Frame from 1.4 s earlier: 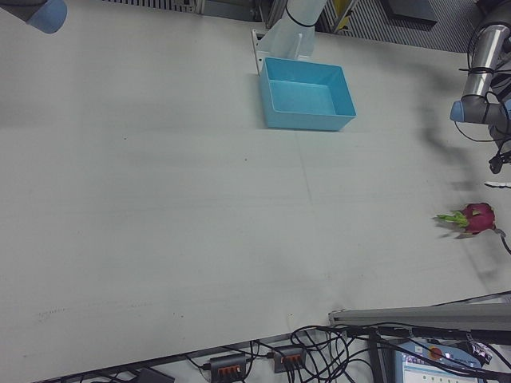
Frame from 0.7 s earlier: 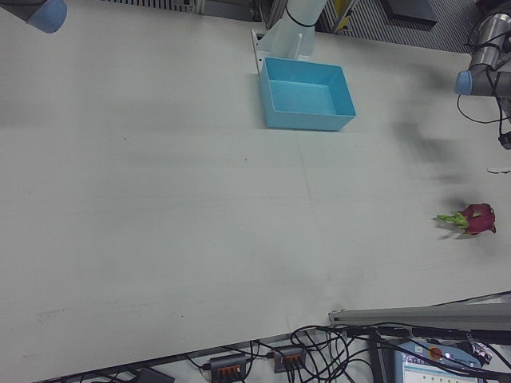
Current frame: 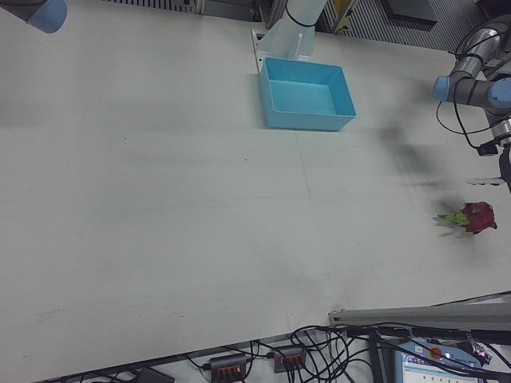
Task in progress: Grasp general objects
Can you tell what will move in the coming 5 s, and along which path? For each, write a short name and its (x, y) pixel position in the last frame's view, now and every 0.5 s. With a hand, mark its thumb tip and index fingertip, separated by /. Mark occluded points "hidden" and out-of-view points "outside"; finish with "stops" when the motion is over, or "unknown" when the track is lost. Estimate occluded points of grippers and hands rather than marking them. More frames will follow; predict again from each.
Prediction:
five-fingered robot hand: (466, 181)/(509, 233) (461, 186)/(506, 239) (455, 190)/(500, 244) (450, 195)/(495, 250) (448, 195)/(488, 242) (448, 195)/(487, 238) (450, 195)/(491, 238) (448, 195)/(492, 239) (445, 195)/(490, 242) (441, 195)/(488, 244) (441, 197)/(487, 242)

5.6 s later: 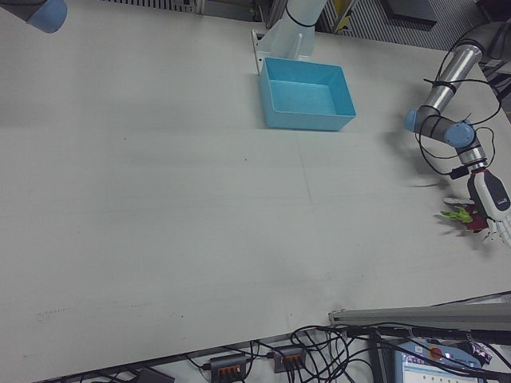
dragon fruit: (474, 218) (475, 217) (475, 217) (477, 214) (481, 210) (484, 206) (487, 200) (490, 193) (475, 179) (432, 146) (386, 112)
five-fingered robot hand: (443, 200)/(486, 239) (443, 200)/(482, 234) (444, 200)/(477, 230) (446, 199)/(477, 226) (449, 199)/(483, 223) (452, 199)/(489, 220) (458, 188)/(494, 212) (463, 175)/(498, 205) (451, 153)/(482, 187) (418, 120)/(433, 151) (384, 86)/(381, 114)

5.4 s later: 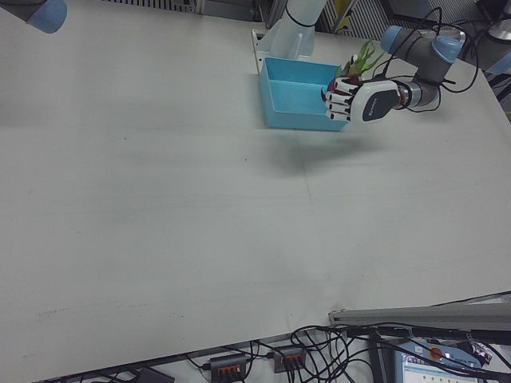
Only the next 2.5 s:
dragon fruit: (347, 82) (327, 64) (315, 68) (305, 76) (295, 83) (294, 86)
five-fingered robot hand: (354, 57)/(335, 81) (327, 45)/(311, 57) (321, 41)/(301, 52) (318, 39)/(293, 50) (315, 37)/(286, 48) (316, 41)/(286, 54)

